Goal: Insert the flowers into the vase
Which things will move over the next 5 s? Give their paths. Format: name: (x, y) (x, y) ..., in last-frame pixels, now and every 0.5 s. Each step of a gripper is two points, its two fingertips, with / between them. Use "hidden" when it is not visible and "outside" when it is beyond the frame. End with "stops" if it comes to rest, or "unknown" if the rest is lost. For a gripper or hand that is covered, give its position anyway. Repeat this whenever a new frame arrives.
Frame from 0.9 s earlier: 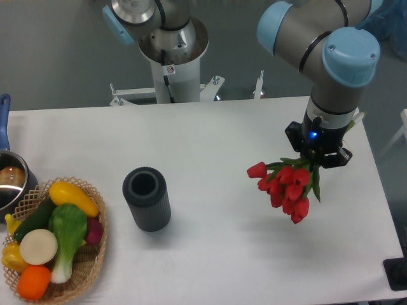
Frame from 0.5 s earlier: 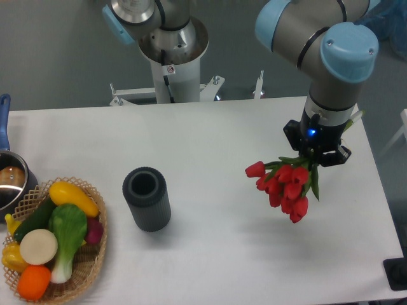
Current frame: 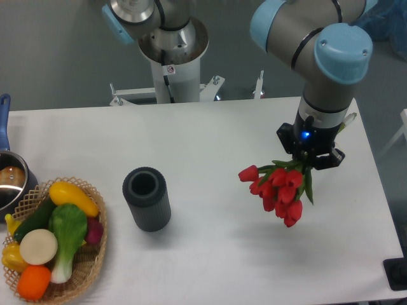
red tulip bouquet: (288, 180) (272, 187) (238, 194) (186, 201) (158, 178) (137, 146) (127, 135) (123, 136) (120, 138) (116, 141) (114, 143)
gripper: (304, 170)/(298, 167) (289, 176)/(283, 173) (263, 183)/(257, 180) (199, 197)/(192, 190) (176, 185)/(168, 176) (155, 155)/(146, 144) (147, 154)/(137, 141) (142, 152)/(132, 140) (140, 155)/(128, 139) (137, 158)/(126, 142) (130, 160)/(119, 145)

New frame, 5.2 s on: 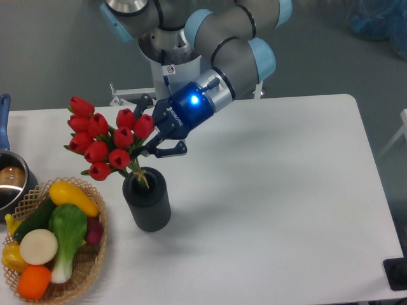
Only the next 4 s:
red tulip bouquet: (113, 145) (112, 147) (112, 151) (118, 163) (121, 169) (125, 177) stops
gripper: (129, 160)/(119, 147) (126, 161)/(118, 149) (127, 163)/(118, 151) (133, 174)/(125, 163) (136, 180)/(128, 168) (147, 189)/(129, 164) (163, 191)/(138, 159) (198, 181)/(169, 154) (262, 158)/(229, 140)

